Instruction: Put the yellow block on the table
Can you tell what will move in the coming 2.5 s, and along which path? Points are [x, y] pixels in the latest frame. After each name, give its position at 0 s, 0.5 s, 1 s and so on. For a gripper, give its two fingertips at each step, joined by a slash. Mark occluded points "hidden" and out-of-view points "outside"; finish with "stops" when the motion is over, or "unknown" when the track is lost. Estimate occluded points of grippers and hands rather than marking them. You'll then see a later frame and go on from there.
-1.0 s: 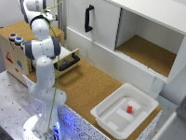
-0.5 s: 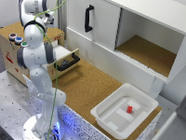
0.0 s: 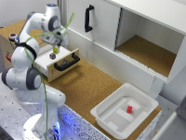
yellow block: [56, 50] hidden hidden hidden [97, 80] [99, 83]
gripper: [57, 48]/[57, 45] [74, 60]/[74, 57] [83, 65]/[83, 62] [93, 72]/[93, 69] [99, 79]/[98, 76] [102, 81]/[101, 78]

